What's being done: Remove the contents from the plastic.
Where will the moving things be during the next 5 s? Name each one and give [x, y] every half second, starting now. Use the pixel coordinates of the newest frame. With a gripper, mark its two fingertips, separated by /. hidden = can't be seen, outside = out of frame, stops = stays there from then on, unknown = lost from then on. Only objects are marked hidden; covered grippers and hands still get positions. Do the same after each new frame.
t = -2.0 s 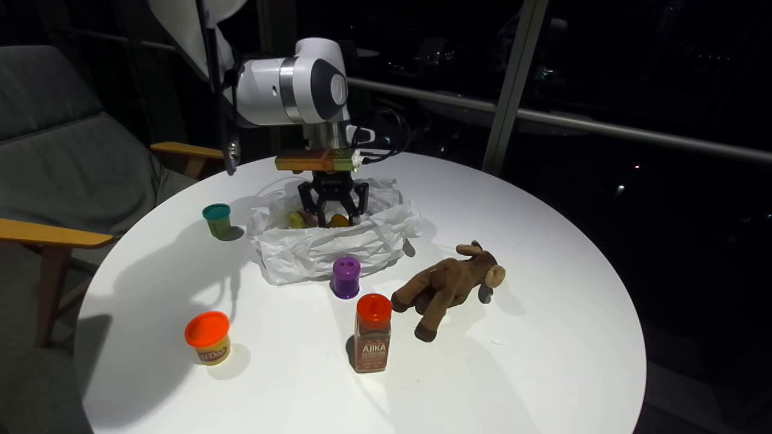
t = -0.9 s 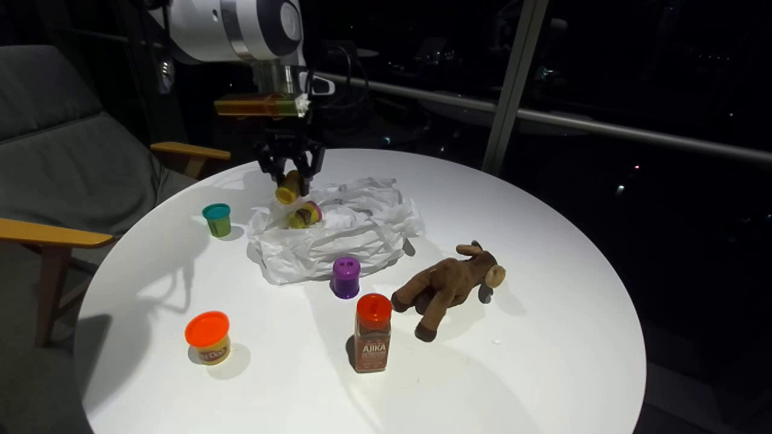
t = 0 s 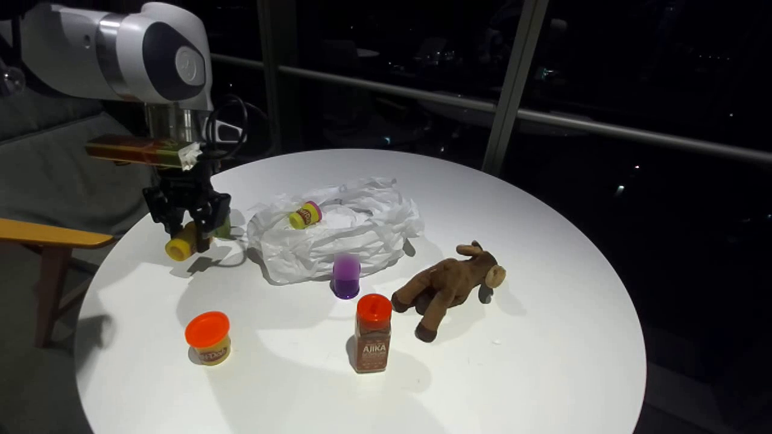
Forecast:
yellow Play-Doh tub: [185, 242] [194, 257] stops
gripper: [204, 249]/[181, 246] [203, 250]/[172, 245] [226, 233]/[182, 224] [271, 199]/[235, 187] [306, 198]/[276, 185] [313, 218]/[286, 205] [322, 217]/[298, 204] [327, 219]/[303, 206] [319, 231]/[296, 218] [315, 224]/[304, 218] [318, 214]/[307, 208]

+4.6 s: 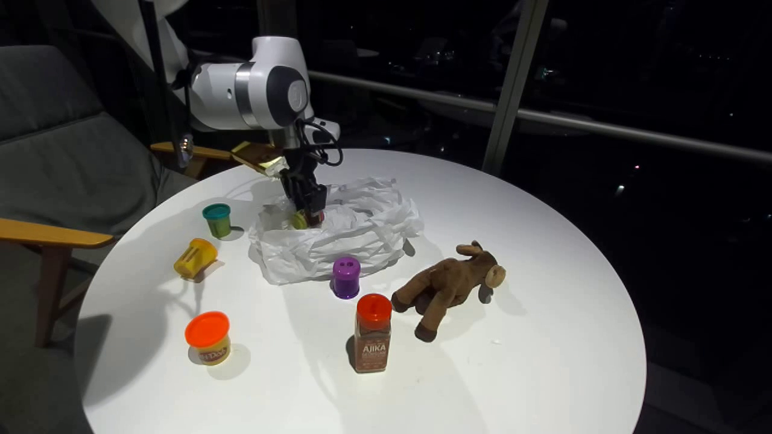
Play-Doh tub with pink lid: [308, 218] [291, 204] [275, 190] [229, 214] [196, 256] [198, 273] [183, 293] [186, 290] stops
gripper: [315, 224]/[304, 218] [317, 206]/[306, 200] [295, 178]/[284, 173] [232, 220]/[221, 213] [211, 260]/[196, 252] [208, 282]/[190, 274] [193, 297]/[174, 290] [213, 286]/[180, 274] [273, 191]/[238, 178] [335, 173]/[301, 162] [352, 211]/[315, 202]

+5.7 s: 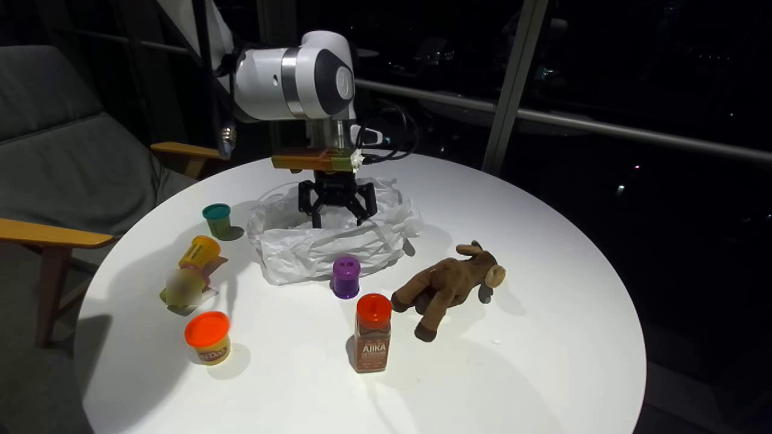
white pill bottle with purple label: hidden hidden hidden [330, 204] [306, 200] [297, 250] [295, 272] [293, 291] [302, 298] [308, 319] [307, 315]
gripper: [361, 238]/[320, 234] [355, 248]/[330, 245] [361, 228]/[339, 226] [356, 191]/[334, 189] [335, 200]/[314, 195] [325, 256]/[313, 243] [316, 284]/[313, 267] [319, 300]/[314, 283] [331, 299]/[320, 284] [339, 292]/[318, 269] [342, 250]/[313, 236]

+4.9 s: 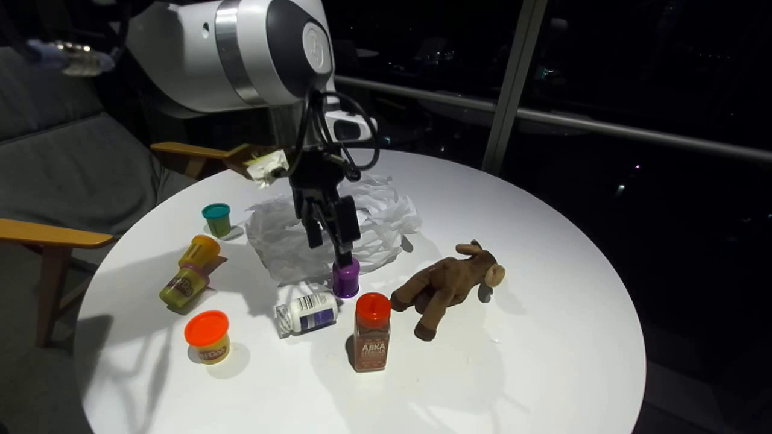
red toy strawberry: hidden hidden hidden hidden hidden hidden [277, 242] hidden [293, 224] [297, 199] [256, 226]
gripper: [345, 265]/[317, 247] [314, 172]/[278, 172] [317, 180]/[273, 185] [327, 210]/[281, 216] [309, 223]/[262, 226] [304, 237]/[257, 239] [299, 244]/[259, 246] [292, 245]/[269, 246] [304, 229]/[282, 230] [314, 196]/[292, 197] [266, 228]/[241, 229]

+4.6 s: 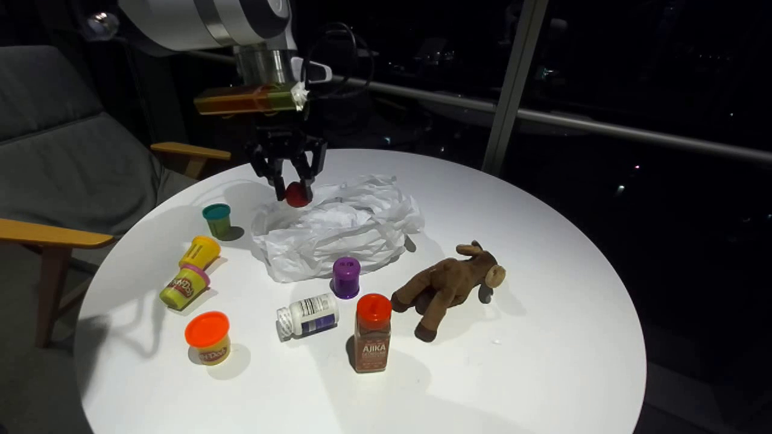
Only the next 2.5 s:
red toy strawberry: [298, 194] [247, 234] [230, 274] [242, 287] [255, 300] [264, 311]
gripper: [308, 199]/[285, 199] [255, 239]/[230, 239] [239, 278]/[213, 278] [261, 290]/[235, 289] [316, 240]/[262, 239] [283, 188]/[227, 186]

